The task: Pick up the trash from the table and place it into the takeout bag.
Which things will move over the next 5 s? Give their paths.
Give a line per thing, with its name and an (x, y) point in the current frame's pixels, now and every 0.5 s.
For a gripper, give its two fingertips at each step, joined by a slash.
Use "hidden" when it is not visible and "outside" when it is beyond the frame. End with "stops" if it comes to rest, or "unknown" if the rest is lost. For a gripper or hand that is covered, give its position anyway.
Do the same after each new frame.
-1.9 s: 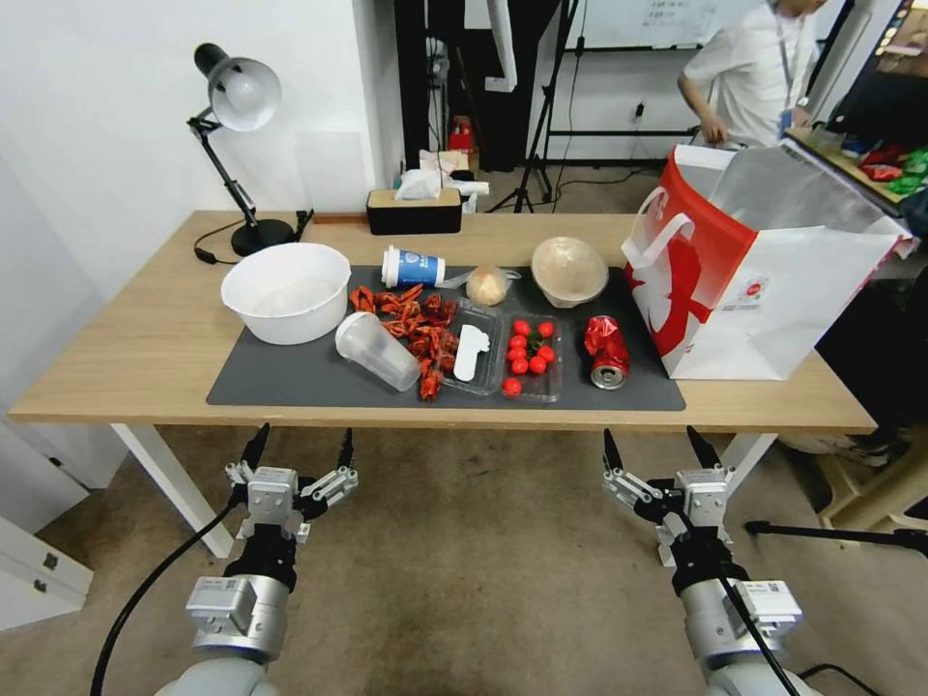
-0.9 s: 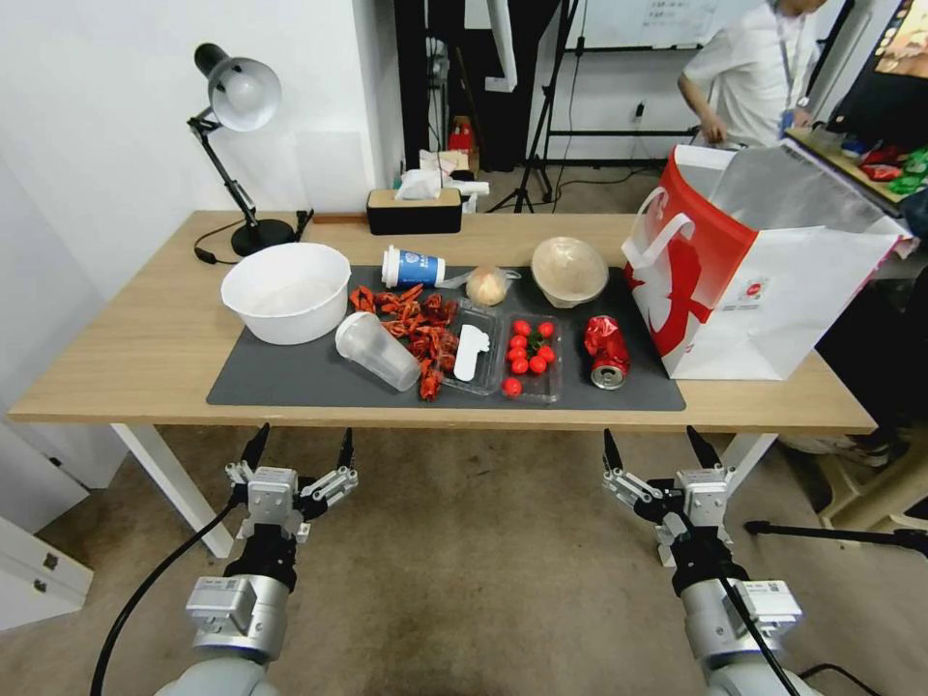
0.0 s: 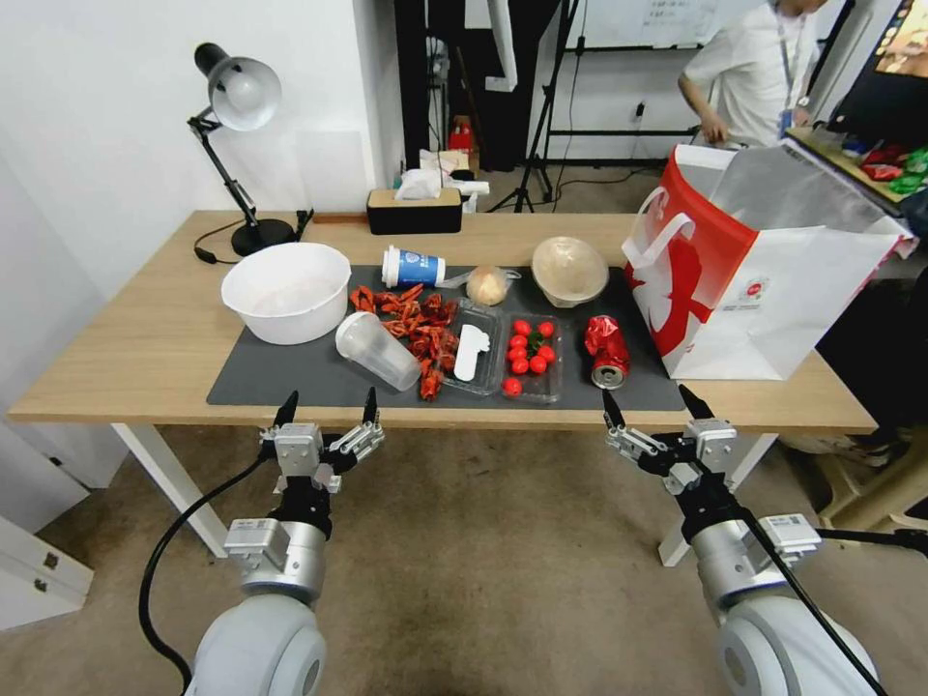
crushed red soda can: (606, 352) (606, 352) (606, 352) (606, 352) (606, 352) (608, 351) (608, 329) (607, 293) (674, 146) (740, 135) hidden
robot's left gripper: (299, 394)/(373, 390) (301, 395)/(375, 393) (309, 393)/(382, 394) (305, 397)/(377, 398) (299, 399)/(370, 398) (296, 398)/(367, 396) (291, 395)/(363, 392) (286, 387)/(360, 384) (280, 385)/(354, 381) stops
robot's right gripper: (682, 385)/(608, 389) (680, 371)/(611, 367) (671, 350)/(607, 339) (655, 340)/(596, 326) (643, 352)/(584, 337) (639, 358)/(588, 344) (626, 365)/(597, 357) (619, 326)/(590, 320) (667, 180)/(634, 174) (771, 146)/(737, 135) (801, 157)/(744, 141)

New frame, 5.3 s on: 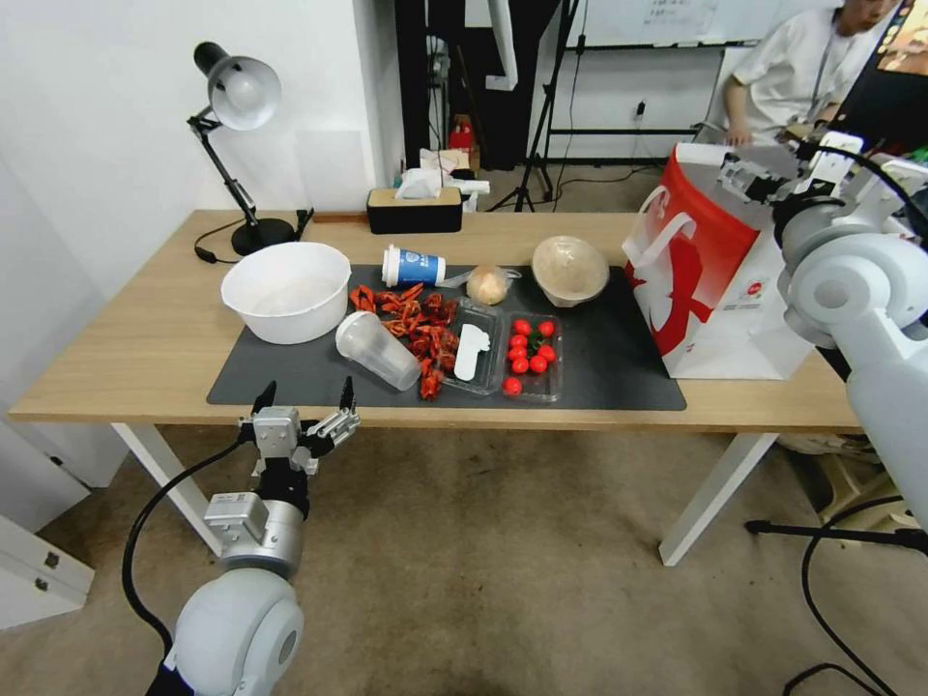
robot's left gripper: (277, 382)/(349, 378) (277, 381)/(349, 376) (276, 381)/(348, 376) (274, 386)/(346, 379) (270, 396)/(343, 389) (269, 401)/(342, 395) (271, 407)/(344, 401) (268, 401)/(342, 395) (265, 400)/(339, 394) (253, 398)/(328, 390) (248, 398)/(323, 390)
robot's right gripper: (807, 170)/(734, 149) (795, 175)/(723, 156) (752, 179)/(675, 178) (700, 261)/(628, 270) (676, 352)/(609, 350) (661, 407)/(596, 404) (660, 410)/(594, 408) (630, 366)/(568, 362) (594, 323)/(539, 306) (579, 319)/(531, 288) (589, 323)/(543, 288)

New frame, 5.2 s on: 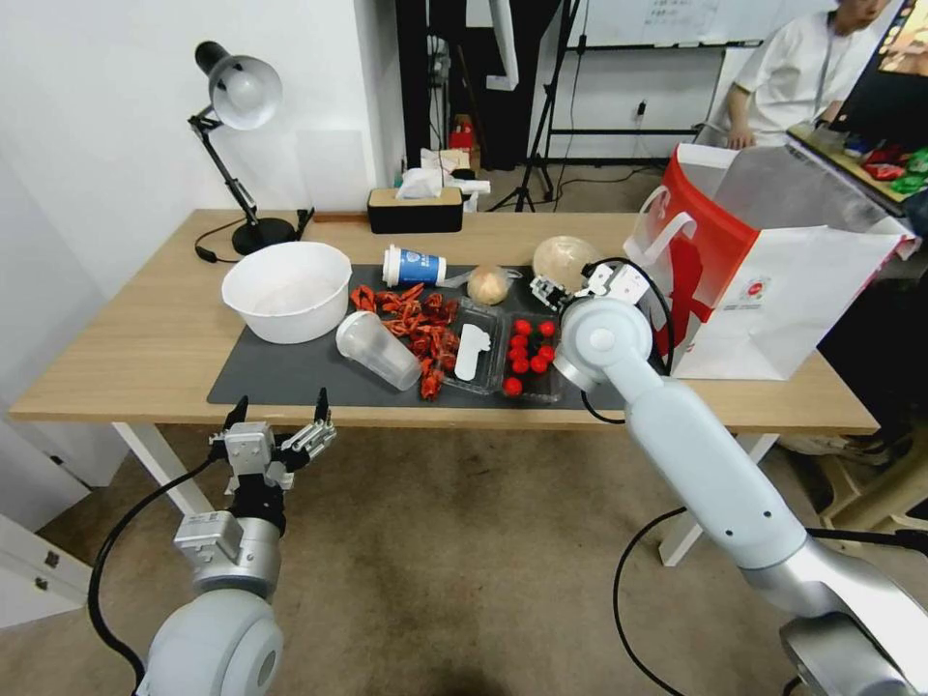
beige paper bowl: (570, 271) (570, 271) (570, 271) (570, 271) (570, 271) (571, 272) (570, 276) (568, 281) (563, 285) (543, 276) (523, 252)
robot's right gripper: (588, 317)/(543, 281) (590, 312)/(547, 278) (597, 307)/(554, 274) (596, 303)/(553, 272) (598, 308)/(557, 277) (588, 308)/(563, 288) (587, 303)/(581, 298) (583, 303)/(581, 301) (568, 309)/(566, 307) (559, 292)/(558, 290) (541, 270)/(539, 269)

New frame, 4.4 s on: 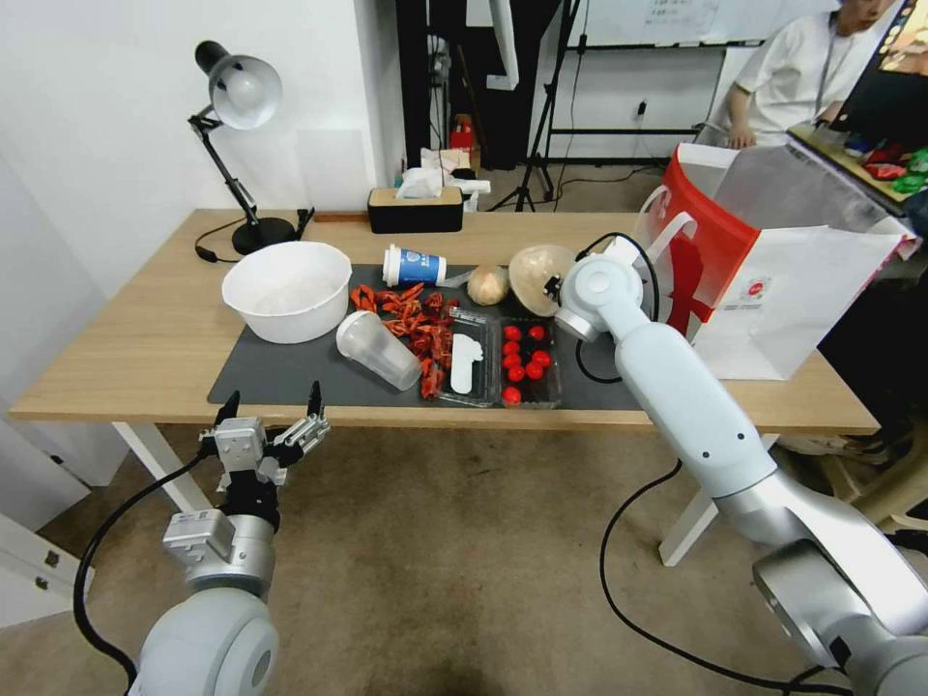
beige paper bowl: (547, 281) (527, 257) (562, 167) (687, 99) (759, 106) hidden hidden hidden hidden hidden hidden
robot's right gripper: (561, 297)/(560, 296) (548, 273)/(547, 272) (531, 228)/(530, 227) (737, 101)/(734, 100) (804, 121)/(801, 120) (810, 145)/(784, 139) (823, 157)/(749, 141) (812, 145)/(728, 130) (748, 140)/(672, 131) (669, 201)/(604, 206) (650, 316)/(586, 325)

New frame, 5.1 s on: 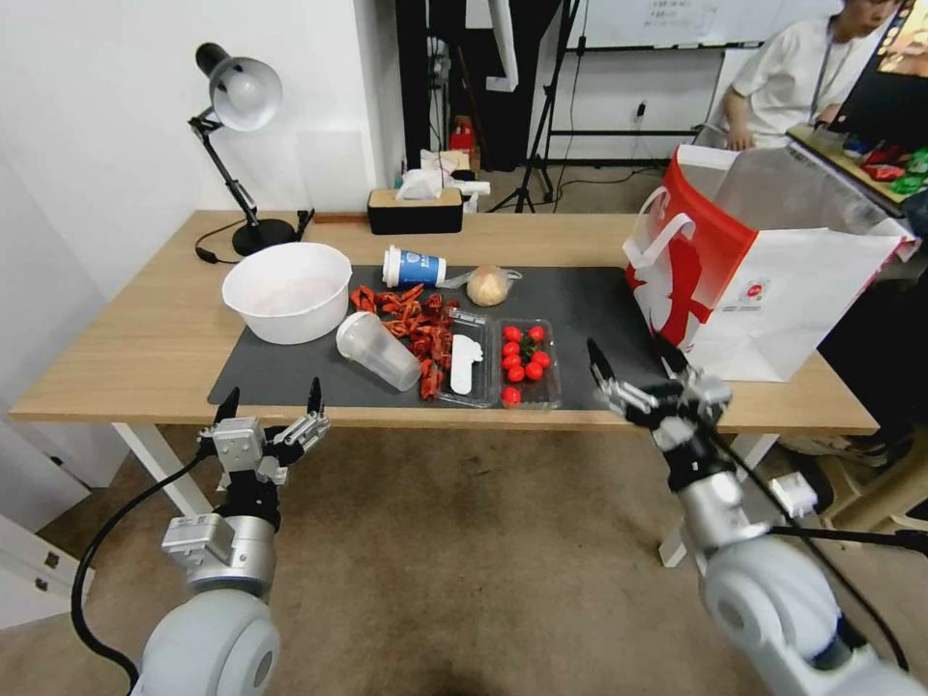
bun in clear plastic bag: (487, 284) (487, 284) (487, 284) (487, 284) (487, 284) (487, 284) (487, 284) (487, 284) (487, 284) (491, 276) (499, 254)
robot's left gripper: (240, 390)/(317, 380) (252, 397)/(327, 388) (258, 407)/(333, 400) (259, 411)/(333, 404) (255, 409)/(330, 402) (253, 410)/(329, 403) (244, 411)/(319, 402) (245, 417)/(319, 407) stops
robot's right gripper: (659, 335)/(595, 343) (693, 395)/(627, 396) (677, 410)/(613, 411) (670, 408)/(606, 410) (652, 389)/(589, 393) (617, 315)/(555, 321) (573, 251)/(516, 255) (538, 243)/(486, 251) (517, 260)/(468, 269) (514, 274)/(467, 284) (511, 287)/(482, 291)

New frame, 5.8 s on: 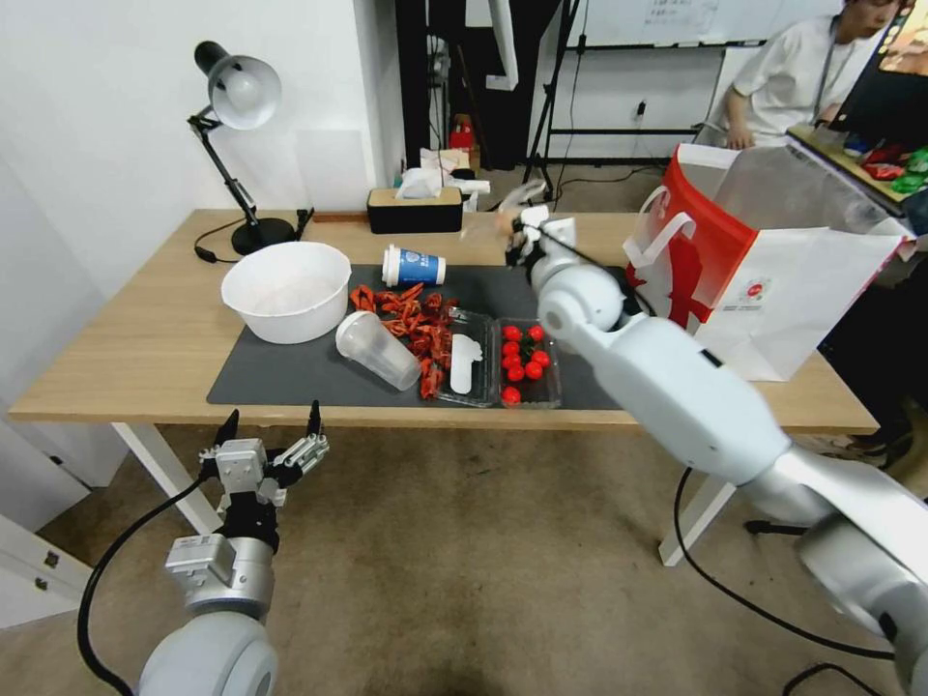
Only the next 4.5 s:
bun in clear plastic bag: (513, 220) (608, 197) (702, 173) (751, 157) (771, 146) hidden hidden hidden hidden hidden
robot's right gripper: (521, 223)/(516, 224) (648, 129)/(641, 130) (729, 162)/(723, 162) (754, 169)/(747, 169) (774, 152)/(768, 151) (811, 149)/(768, 147) (833, 159)/(746, 155) (830, 159)/(743, 154) (765, 149)/(686, 143) (704, 204)/(635, 209)

